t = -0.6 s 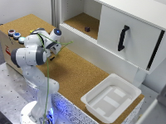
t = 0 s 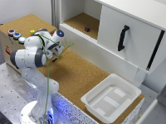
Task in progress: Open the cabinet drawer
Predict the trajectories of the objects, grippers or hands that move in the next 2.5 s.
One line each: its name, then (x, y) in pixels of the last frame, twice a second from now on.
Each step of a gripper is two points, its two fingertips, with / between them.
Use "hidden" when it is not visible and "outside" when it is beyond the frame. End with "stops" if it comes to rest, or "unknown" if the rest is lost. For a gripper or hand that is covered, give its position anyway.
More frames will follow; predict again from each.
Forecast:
gripper: (52, 50)/(50, 49) (54, 51)/(52, 50) (55, 52)/(54, 51) (57, 54)/(56, 52) (58, 54)/(57, 53) (60, 55)/(58, 53)

